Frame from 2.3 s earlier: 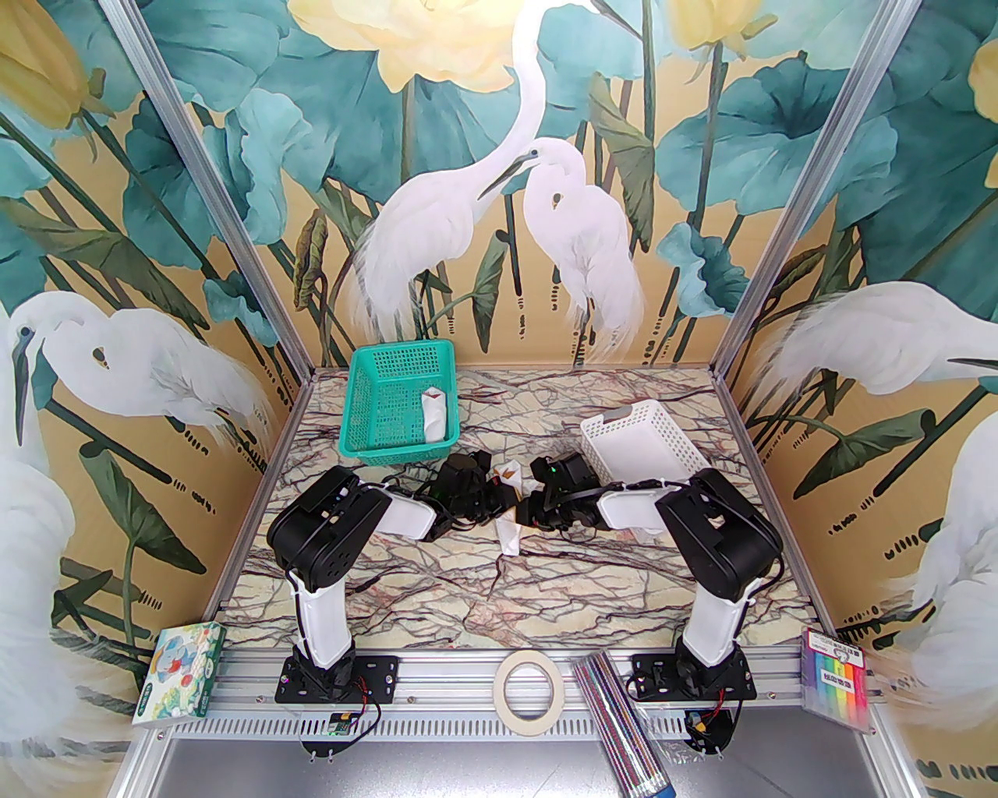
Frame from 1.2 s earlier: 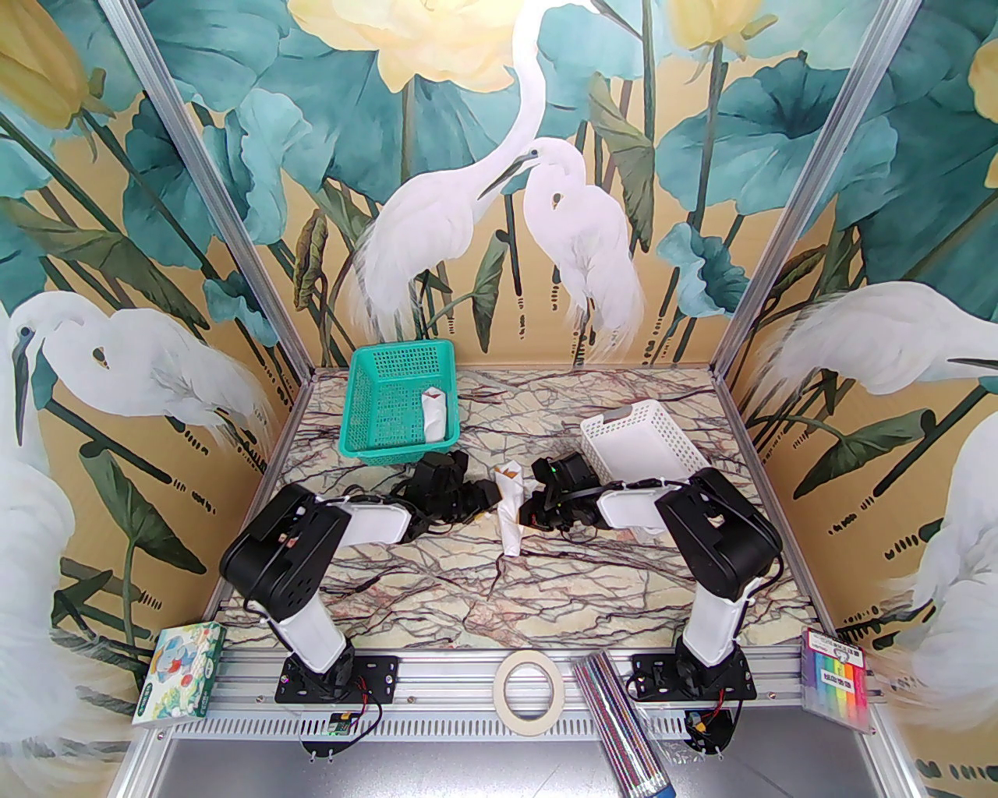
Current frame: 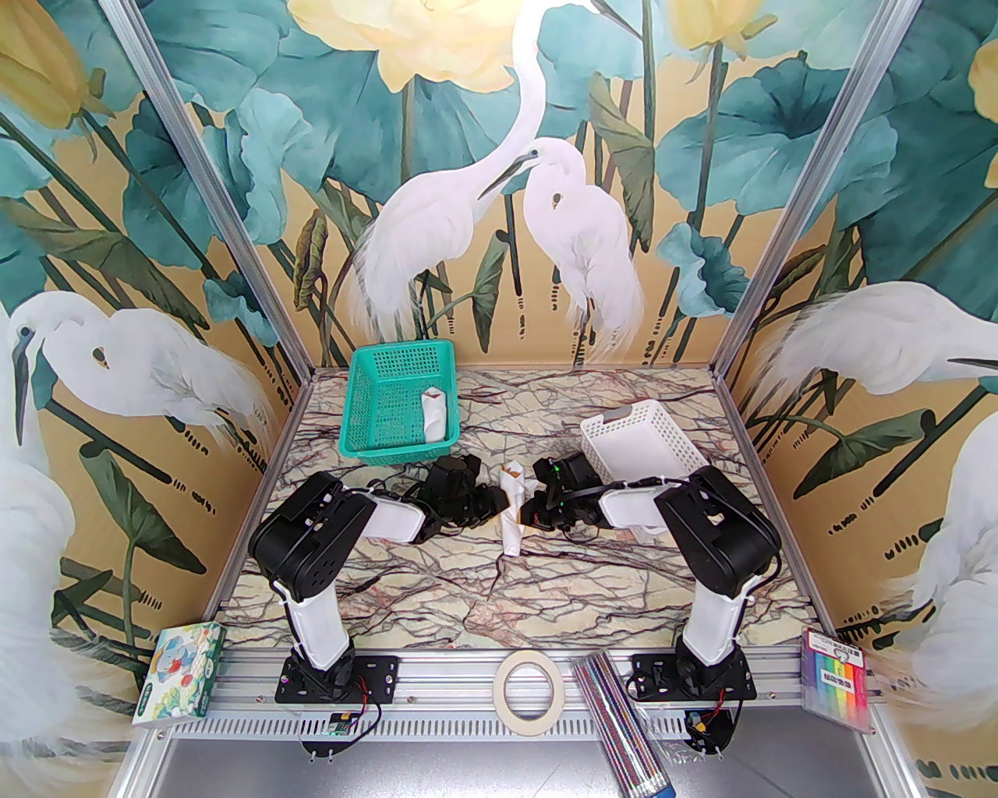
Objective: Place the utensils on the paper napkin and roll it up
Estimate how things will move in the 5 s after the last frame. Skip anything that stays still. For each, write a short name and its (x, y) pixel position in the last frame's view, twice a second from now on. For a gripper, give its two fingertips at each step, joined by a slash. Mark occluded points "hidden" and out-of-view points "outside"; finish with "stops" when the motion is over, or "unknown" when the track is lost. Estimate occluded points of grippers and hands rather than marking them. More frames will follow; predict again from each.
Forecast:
white paper napkin roll with orange utensils: (511, 508) (513, 508) (515, 506) (516, 493) (518, 480) (519, 466) (521, 471) (521, 472) (532, 446) (531, 425) (522, 433)
left gripper: (507, 508)/(507, 500) (507, 511)/(507, 507) (509, 507)/(508, 503) (510, 494)/(508, 490) (512, 481)/(510, 480) (515, 469)/(511, 469) (516, 472)/(513, 472) (518, 475)/(515, 475) (490, 455)/(483, 447) (499, 447)/(487, 436) (514, 444)/(503, 434)
right gripper: (518, 519)/(519, 513) (518, 516)/(521, 511) (525, 501)/(528, 499) (527, 494)/(530, 492) (521, 490)/(525, 488) (513, 486)/(518, 485) (515, 485)/(519, 483) (516, 489)/(521, 488) (527, 468)/(532, 466) (528, 449)/(533, 449) (520, 461)/(525, 460)

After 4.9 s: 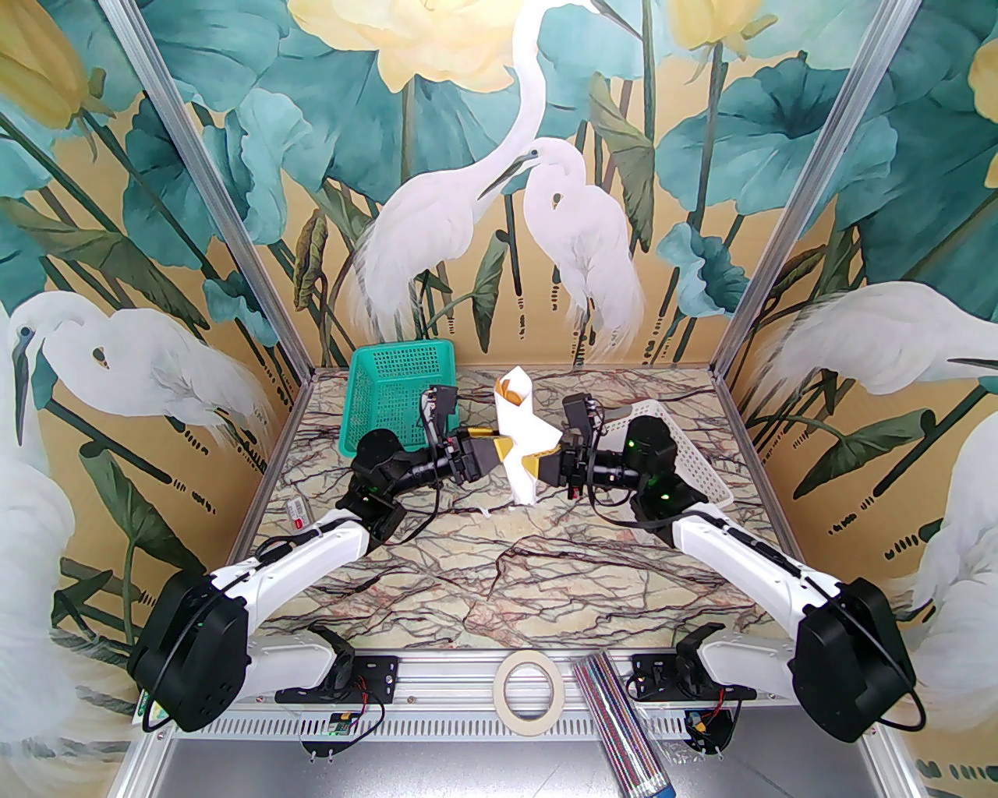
white paper napkin roll with orange utensils: (522, 433) (521, 432) (517, 436) (511, 435) (496, 435) stops
left gripper: (513, 444)/(502, 433) (518, 444)/(507, 436) (519, 444)/(514, 443) (513, 443)/(509, 443) (499, 444)/(496, 443) (496, 447)/(493, 446) stops
right gripper: (521, 461)/(526, 460) (518, 461)/(522, 460) (519, 467)/(525, 460) (531, 477)/(544, 450) (557, 488)/(572, 435) (560, 496)/(572, 432) (549, 486)/(558, 427) (536, 469)/(542, 422) (530, 448)/(534, 428) (528, 433)/(530, 428) (520, 428)/(523, 423)

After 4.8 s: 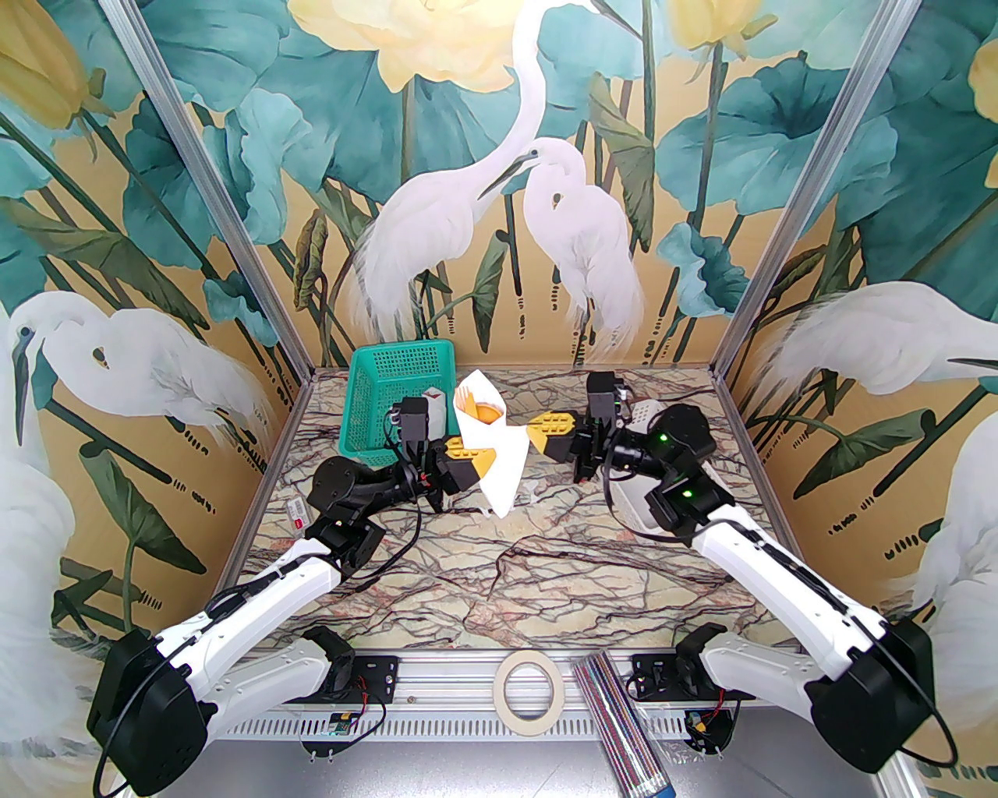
right gripper: (526, 430)/(529, 425) (511, 424)/(515, 419) (504, 424)/(507, 418) (516, 421)/(522, 405) (546, 426)/(556, 405) (543, 454)/(550, 430) (520, 464)/(523, 442) (510, 459)/(514, 442) (505, 457)/(510, 443) stops

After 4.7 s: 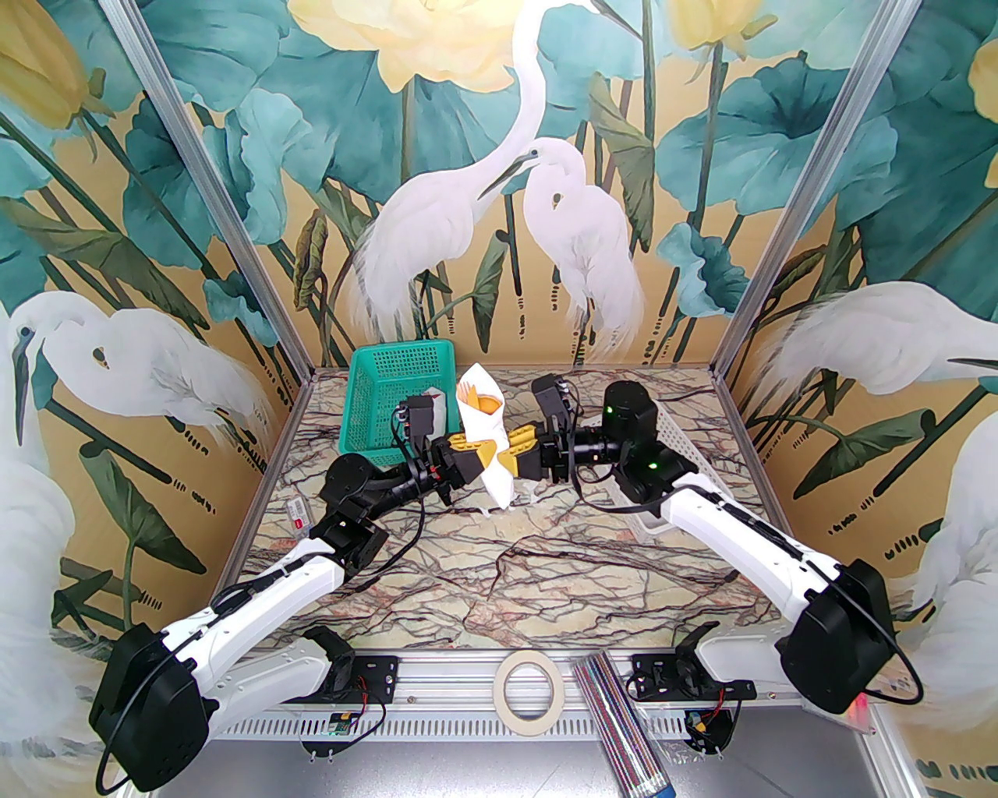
right gripper: (497, 455)/(504, 444) (501, 455)/(506, 446) (504, 455)/(509, 448) (503, 456)/(508, 450) (500, 459)/(505, 452) (497, 461)/(501, 455) (500, 476)/(505, 457) (506, 493)/(509, 460) (503, 502)/(510, 467) (496, 504)/(509, 477) (498, 504)/(511, 483)

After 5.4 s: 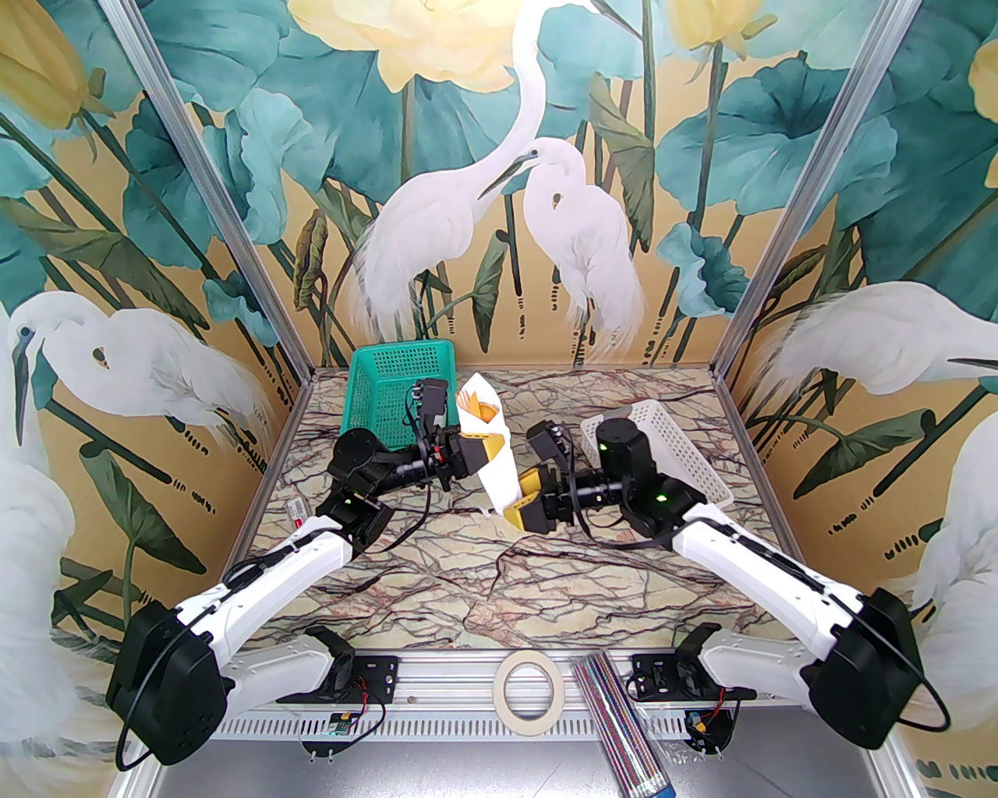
white paper napkin roll with orange utensils: (490, 443) (491, 441) (490, 441) (492, 439) (494, 435) (483, 436) (488, 432) (493, 429) (496, 431) (492, 432) (462, 429)
left gripper: (505, 440)/(501, 438) (505, 436)/(501, 436) (504, 436)/(500, 435) (493, 438)/(476, 423) (479, 448)/(469, 429) (499, 455)/(481, 440) (501, 448)/(485, 436) (502, 441)/(490, 432) (505, 439)/(499, 435) (500, 438)/(496, 436) (471, 434)/(468, 433)
right gripper: (502, 513)/(515, 483) (508, 491)/(516, 461) (500, 479)/(506, 464) (496, 469)/(502, 465) (498, 466)/(503, 462) (489, 470)/(495, 464) (491, 465)/(498, 459) (494, 460)/(501, 455) (499, 463)/(506, 454) (510, 466)/(518, 447) (536, 462)/(553, 432)

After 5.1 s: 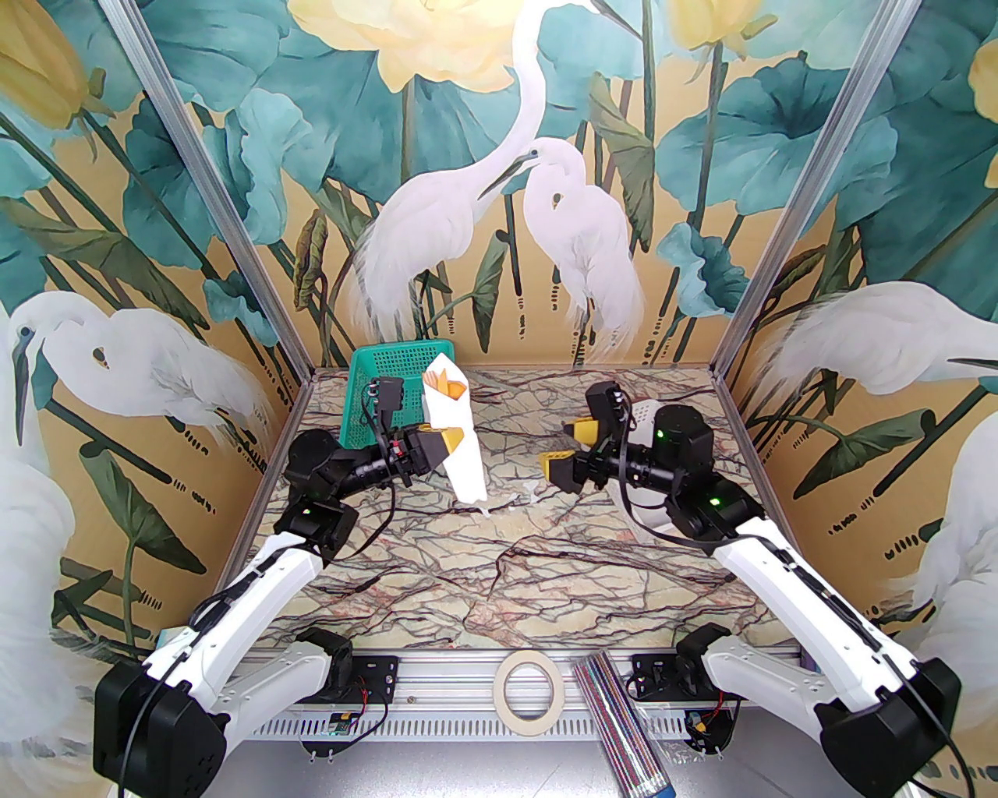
white paper napkin roll with orange utensils: (454, 429) (435, 421) (412, 401) (401, 394) (401, 401) (407, 412) stops
left gripper: (463, 433)/(460, 432) (443, 424)/(440, 424) (419, 401)/(416, 399) (405, 388)/(402, 386) (406, 393)/(402, 390) (412, 408)/(409, 404) (416, 415)/(413, 409) (419, 415)/(411, 402) (415, 417)/(410, 395) (393, 423)/(411, 395) (393, 405)/(401, 383)
right gripper: (543, 460)/(563, 429) (561, 446)/(588, 427) (568, 447)/(600, 427) (566, 451)/(600, 428) (562, 456)/(597, 433) (559, 457)/(593, 435) (558, 457)/(593, 435) (558, 457)/(593, 435) (558, 457)/(592, 435) (560, 455)/(595, 433) (577, 445)/(613, 426)

